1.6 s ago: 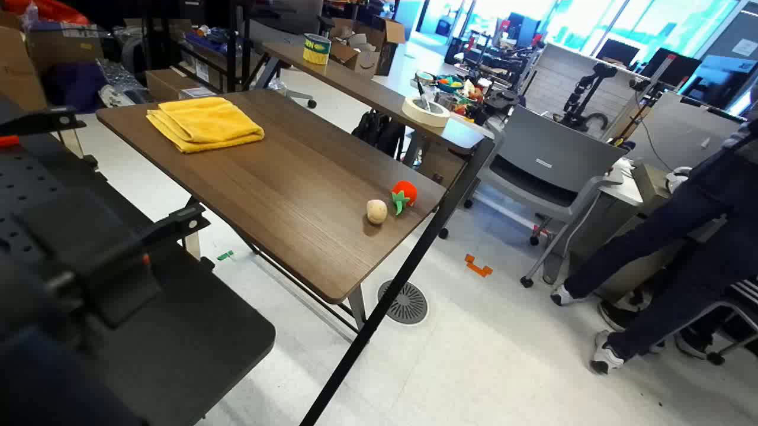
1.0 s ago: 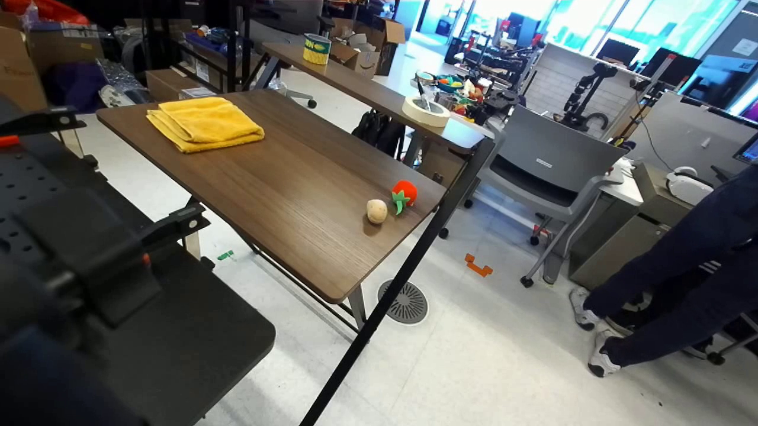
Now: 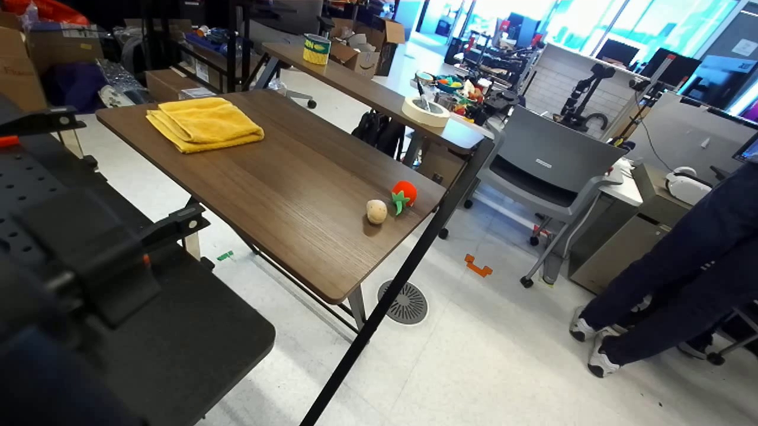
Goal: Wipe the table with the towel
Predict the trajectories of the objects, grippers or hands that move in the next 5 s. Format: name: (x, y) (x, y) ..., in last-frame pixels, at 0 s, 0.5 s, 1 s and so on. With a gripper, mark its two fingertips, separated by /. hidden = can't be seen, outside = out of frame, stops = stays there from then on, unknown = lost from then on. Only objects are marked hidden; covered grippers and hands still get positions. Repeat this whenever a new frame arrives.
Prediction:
gripper: outside outside outside outside (261, 6)/outside (258, 23)/outside (266, 31)/(233, 7) (254, 72)/(222, 47) (242, 91)/(208, 71) (234, 96)/(200, 79) (217, 114)/(184, 93)

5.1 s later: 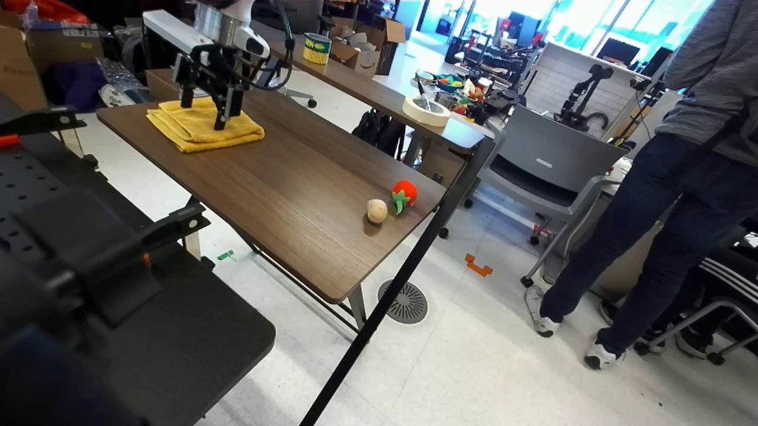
yellow towel: (205, 123) (225, 127) (267, 139) (292, 144) (279, 134) (303, 138) (327, 151) (287, 127) (266, 114) (278, 123) (249, 120)
gripper: (218, 124)/(187, 104) (220, 134)/(190, 114) (284, 151)/(261, 131) (313, 162)/(296, 139) (259, 131)/(240, 110) (314, 146)/(297, 128) (345, 165)/(329, 148) (291, 132)/(272, 114) (268, 118)/(249, 99) (305, 145)/(291, 125) (297, 156)/(283, 136)

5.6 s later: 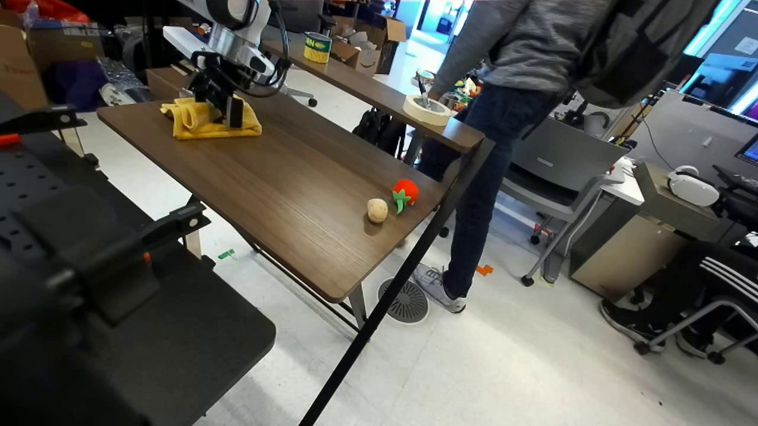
yellow towel: (213, 117) (249, 139) (284, 161) (280, 163) (276, 167) (277, 164) (233, 146) (203, 135) (230, 146) (280, 166) (259, 142)
gripper: (217, 135)/(195, 117) (241, 155)/(228, 137) (282, 179)/(277, 157) (281, 175)/(278, 159) (277, 177)/(280, 162) (285, 177)/(288, 160) (246, 163)/(237, 142) (196, 147)/(178, 126) (250, 169)/(242, 144) (296, 193)/(298, 167) (256, 157)/(258, 137)

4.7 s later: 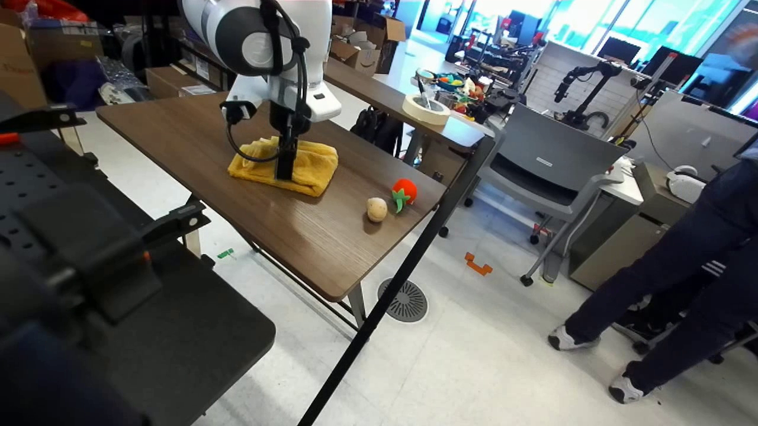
yellow towel: (284, 166) (251, 133) (287, 142) (323, 161) (300, 141) (264, 122) (284, 135) (309, 162) (306, 171) (326, 181) (360, 194)
beige toy potato: (377, 211) (377, 211) (377, 211) (377, 211) (377, 211) (377, 211) (377, 211) (377, 211) (377, 211) (383, 211) (398, 218)
gripper: (286, 184)/(288, 159) (247, 147)/(249, 130) (286, 156)/(293, 142) (334, 186)/(344, 169) (299, 156)/(306, 142) (249, 124)/(256, 115) (282, 145)/(292, 138) (310, 169)/(319, 163) (306, 175)/(305, 170) (333, 183)/(317, 178) (373, 197)/(345, 188)

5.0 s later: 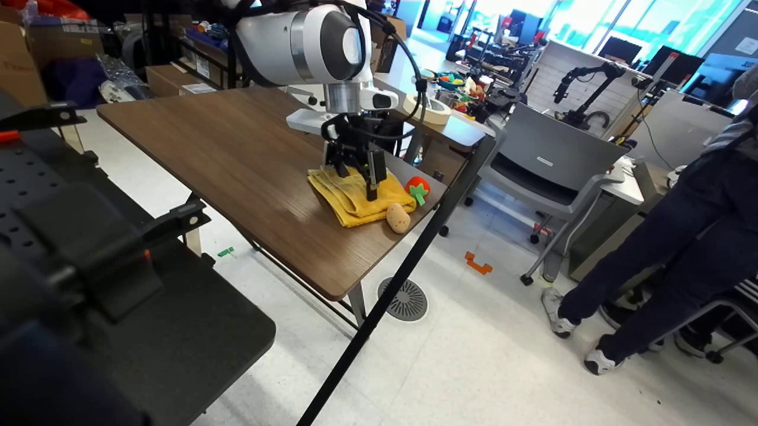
yellow towel: (360, 194) (352, 192) (349, 190) (346, 188) (343, 186) (293, 161) (271, 173) (302, 182) (324, 185) stops
gripper: (373, 197)/(345, 188) (369, 189)/(336, 171) (350, 161)/(316, 140) (355, 179)/(322, 157) (342, 191)/(310, 169) (291, 167)/(255, 146) (271, 179)/(231, 156) (308, 182)/(269, 162) (361, 139)/(327, 112) (410, 145)/(378, 124) (434, 192)/(404, 176)

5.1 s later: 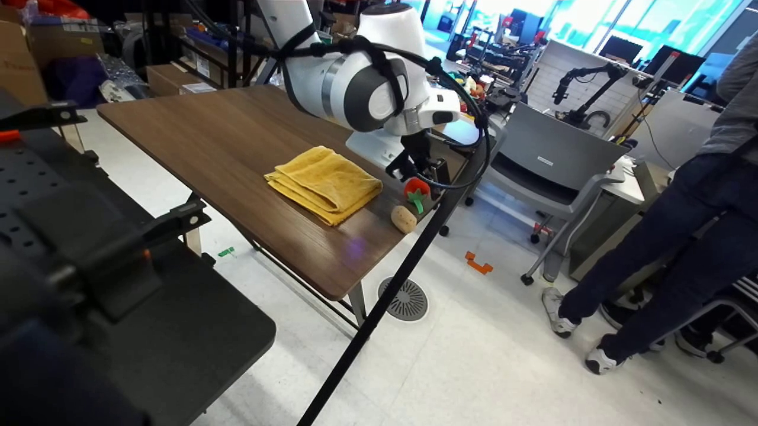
red toy tomato: (416, 193) (410, 182) (373, 150) (301, 104) (270, 92) (271, 97) stops
gripper: (435, 195)/(406, 179) (423, 197)/(406, 189) (378, 162)/(377, 162) (290, 101)/(289, 101) (264, 96)/(264, 96) (269, 105)/(266, 105) (279, 103)/(258, 99) (326, 105)/(292, 100) (376, 175)/(342, 161) (419, 204)/(392, 174) (414, 212)/(392, 179)

